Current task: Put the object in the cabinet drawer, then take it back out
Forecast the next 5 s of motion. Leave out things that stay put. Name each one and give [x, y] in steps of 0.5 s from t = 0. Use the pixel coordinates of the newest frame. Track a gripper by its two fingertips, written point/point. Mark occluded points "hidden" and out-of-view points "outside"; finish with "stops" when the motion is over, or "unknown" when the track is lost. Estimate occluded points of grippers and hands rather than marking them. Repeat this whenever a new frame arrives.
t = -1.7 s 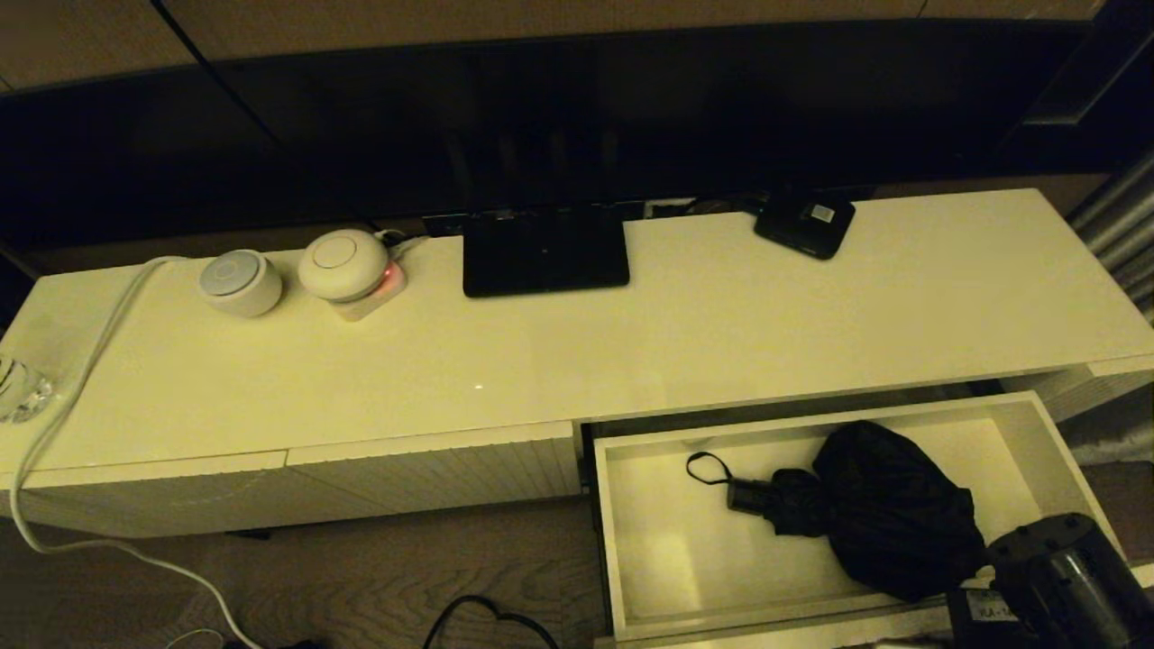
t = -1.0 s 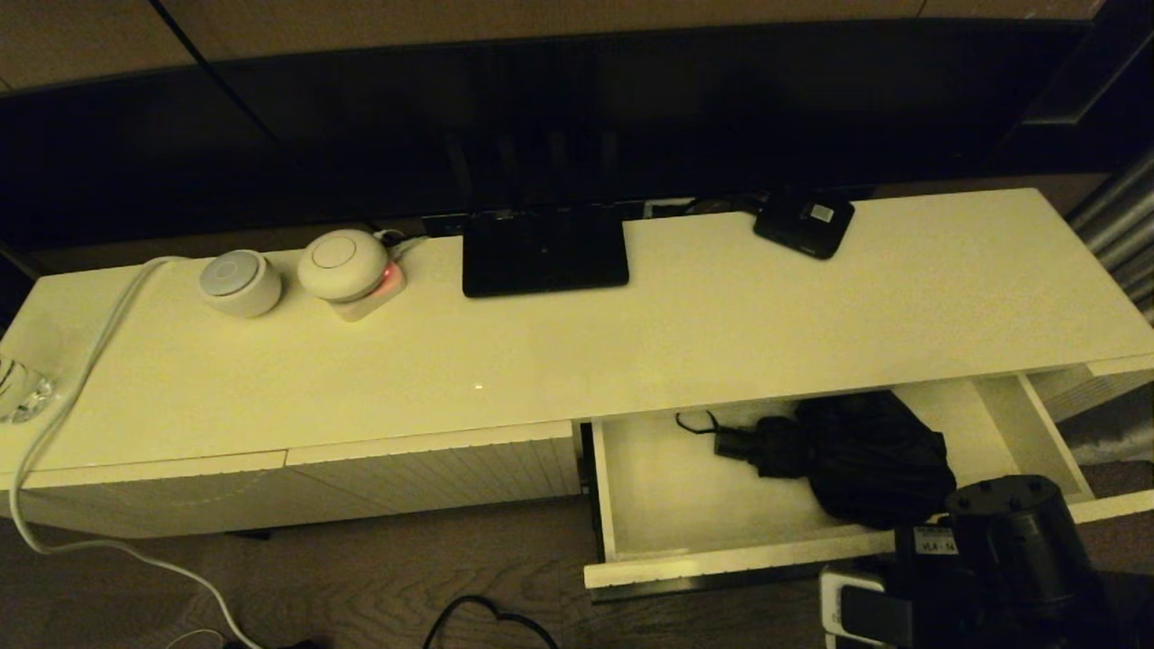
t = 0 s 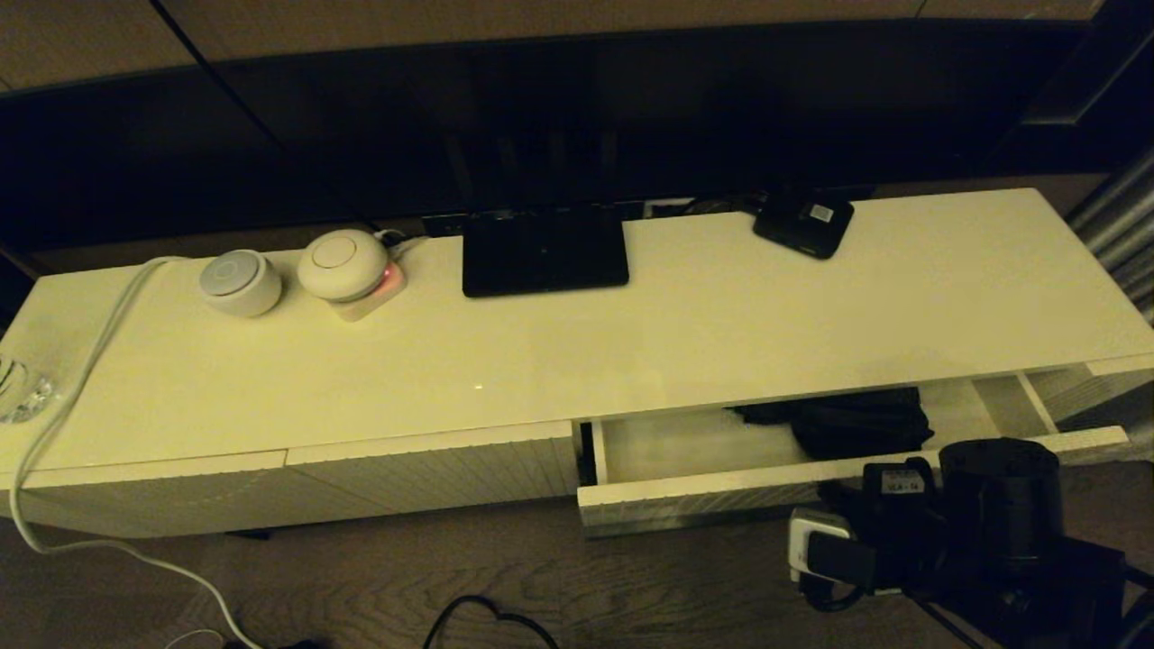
white cabinet drawer: [835, 438] [830, 427] [827, 417] stops
robot's right gripper: [821, 491]/[821, 489] [807, 466]/[808, 464] [798, 437]/[798, 435] [795, 431]/[795, 429] [873, 479]/[873, 477] [1095, 623]/[1097, 620] outside outside outside [1025, 567]/[1026, 564] [868, 542]/[868, 540]

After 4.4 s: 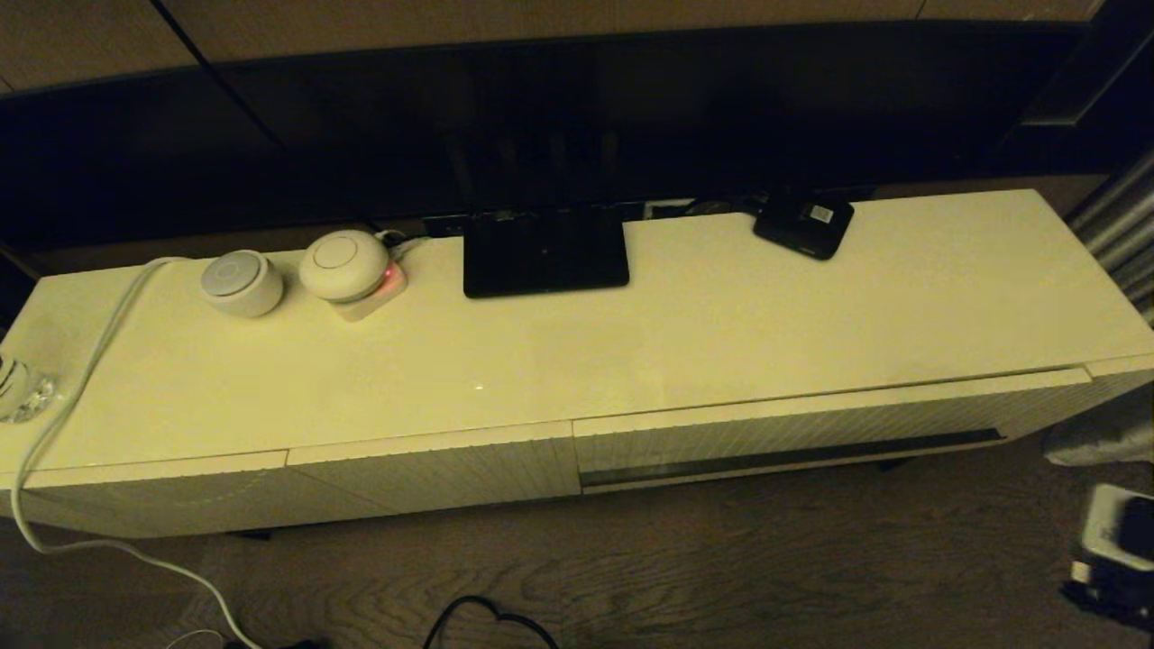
robot's right gripper: [1069, 592]/[1070, 590] [886, 542]/[886, 540] [822, 525]/[821, 523] [806, 549]/[802, 512] [806, 585]/[790, 509] [798, 586]/[779, 501] [789, 574]/[773, 488] [789, 561]/[775, 476] [782, 545]/[770, 463] stops

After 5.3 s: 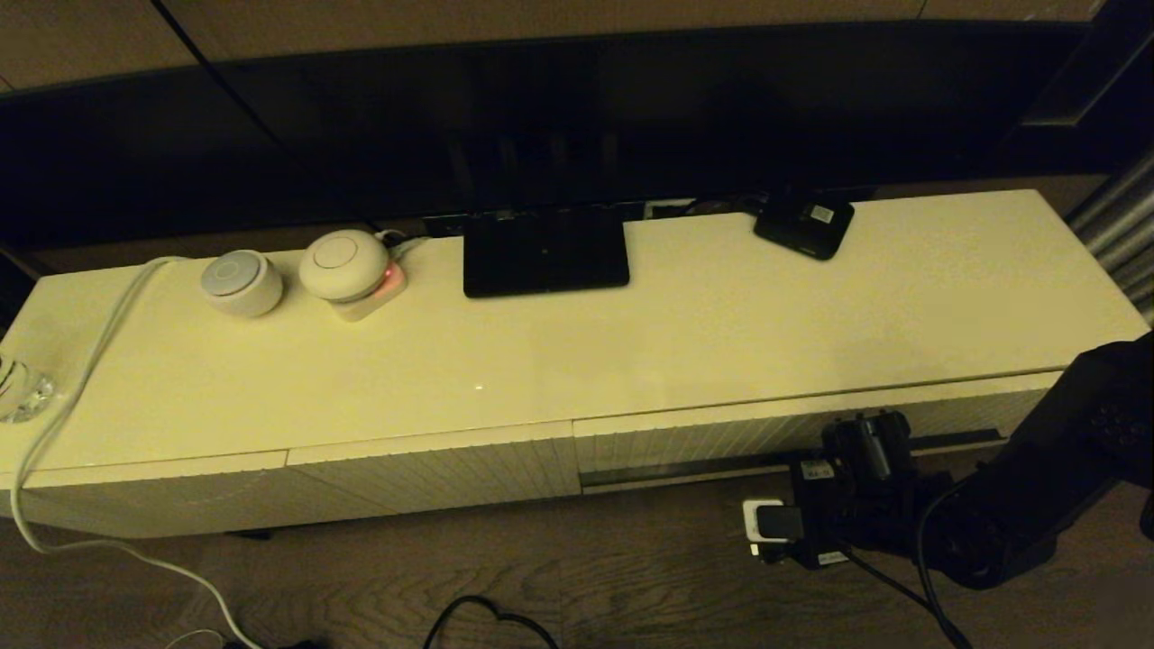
black folding umbrella: hidden [822, 388] [828, 407] stops
white cabinet drawer: [826, 415] [831, 426] [835, 437] stops
robot's right gripper: [784, 559]/[772, 476] [794, 585]/[777, 498] [807, 623]/[784, 530] [810, 623]/[786, 528] [823, 605]/[811, 555] [892, 583]/[892, 581] [1010, 583]/[1011, 581] [960, 535]/[962, 535] [893, 488]/[896, 488] [862, 464]/[864, 464] [851, 446]/[853, 446]

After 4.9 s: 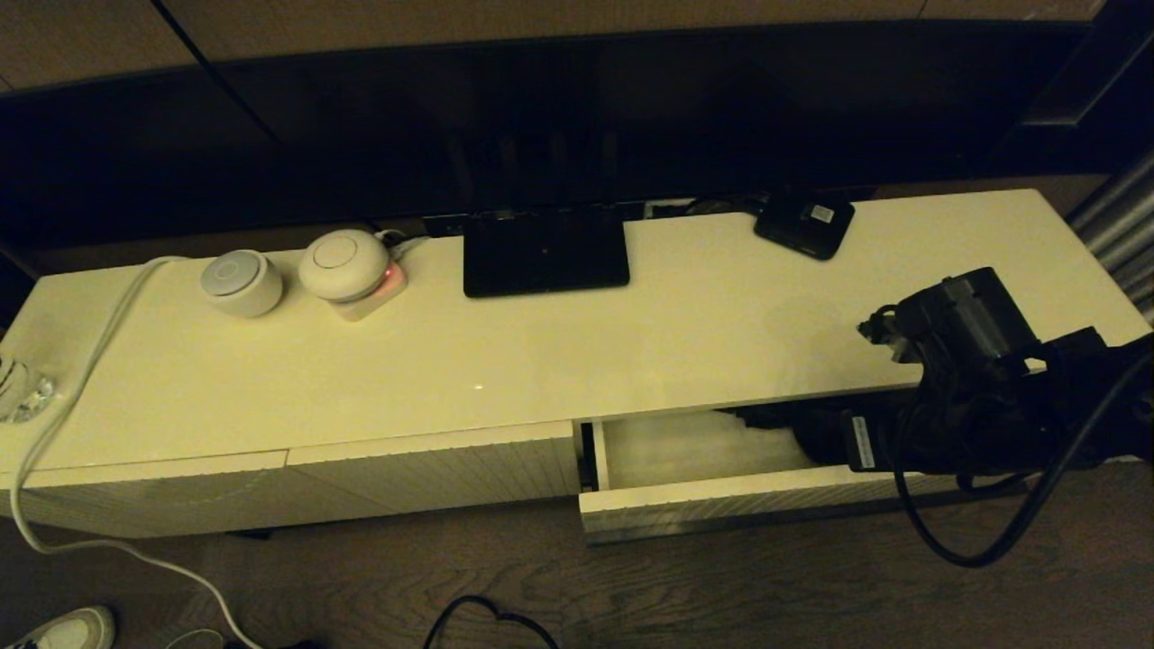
black folding umbrella: [831, 413] [831, 413] [838, 435] [845, 459] [851, 480] stops
white cabinet drawer: [837, 442] [837, 442] [841, 459] [845, 478] [849, 494] [851, 498] stops
robot's right gripper: [852, 449]/[854, 449] [848, 455]/[850, 455] [855, 491]/[857, 491] [871, 539]/[873, 538] [883, 602]/[885, 602] [882, 612]/[884, 612] [902, 555]/[903, 554] [962, 528]/[963, 526] [966, 544]/[965, 541] [956, 548]/[951, 535] [964, 581]/[937, 505]

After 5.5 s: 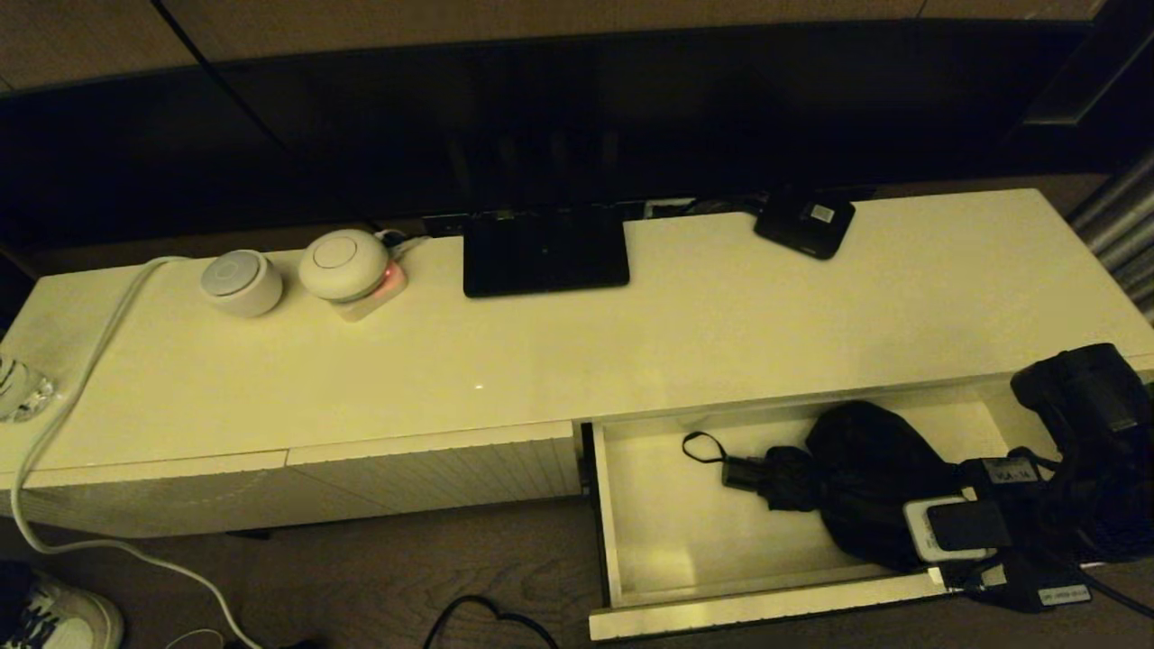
black folding umbrella: [855, 487] [848, 470] [847, 469] [847, 470] [849, 473] [853, 483] [855, 487] [855, 487] [855, 488] [860, 494] [877, 498]
robot's right gripper: [966, 591]/[934, 492] [994, 603]/[952, 489] [1005, 609]/[958, 485] [936, 545]/[909, 441] [928, 533]/[904, 435] [926, 560]/[897, 461] [916, 566]/[887, 469] [901, 558]/[876, 465] [897, 536]/[883, 482] [894, 516]/[894, 514] [925, 500]/[924, 498]

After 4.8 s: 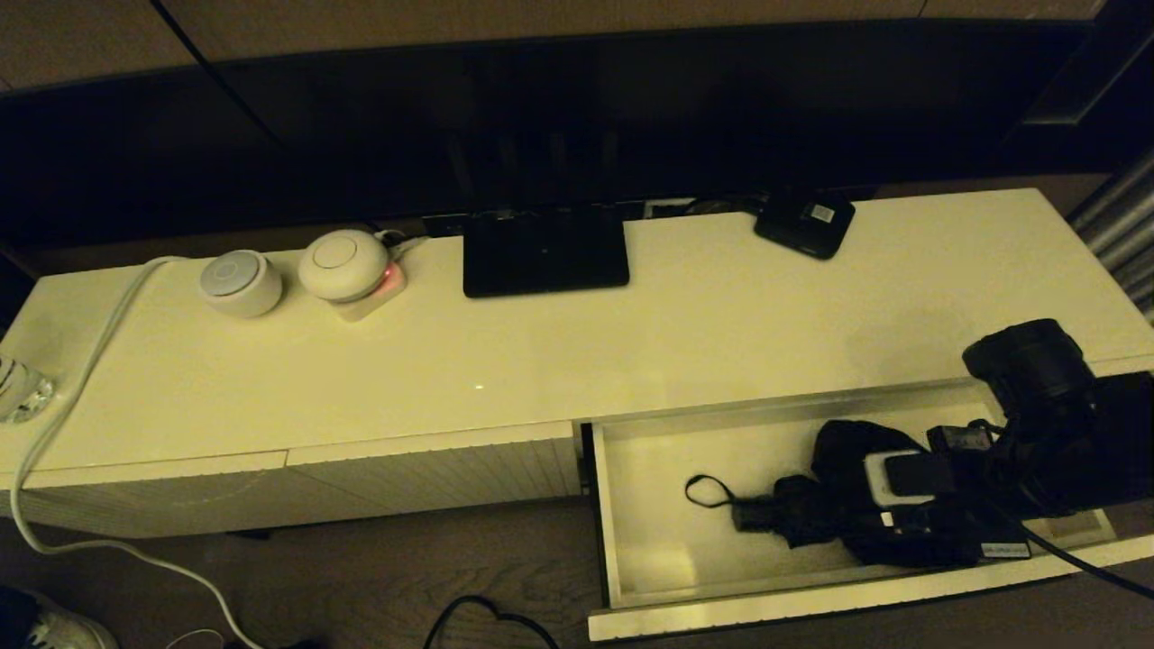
black folding umbrella: [865, 499] [898, 490] [944, 462] [975, 427] [953, 387] [930, 353] [909, 332] [890, 310] [882, 305] stops
robot's right gripper: [909, 508]/[908, 506] [950, 485]/[950, 483] [998, 455]/[998, 452] [1041, 406]/[1041, 403] [1018, 339]/[1019, 337] [978, 320]/[979, 318] [955, 301]/[957, 299] [926, 278]/[927, 276] [909, 299]/[941, 252] [935, 325]/[990, 238] [1009, 470]/[1010, 466]

